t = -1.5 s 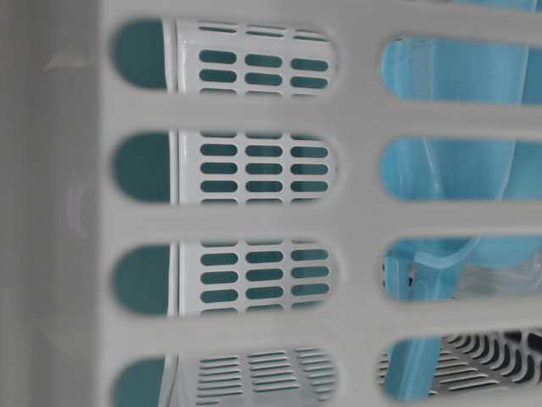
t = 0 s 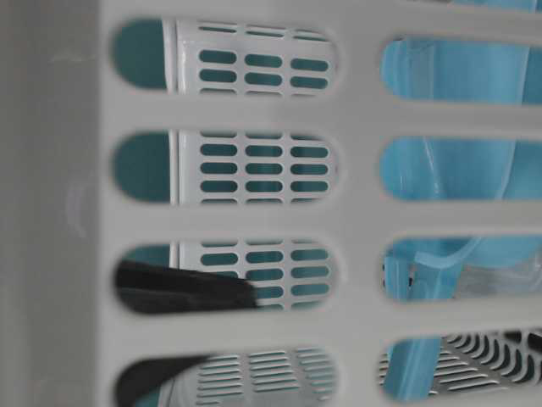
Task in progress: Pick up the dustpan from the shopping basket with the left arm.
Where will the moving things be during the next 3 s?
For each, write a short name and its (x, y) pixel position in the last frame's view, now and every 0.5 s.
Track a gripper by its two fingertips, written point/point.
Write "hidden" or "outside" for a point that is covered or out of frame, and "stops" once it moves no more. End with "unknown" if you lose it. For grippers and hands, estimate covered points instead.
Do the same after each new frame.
blue plastic dustpan: (461, 155) (461, 155) (402, 150) (243, 140) (56, 132) (62, 132) (65, 132)
black robot gripper: (256, 293)/(246, 331) (399, 304)/(395, 356) (395, 310)/(401, 340) (288, 300)/(283, 332) outside outside outside

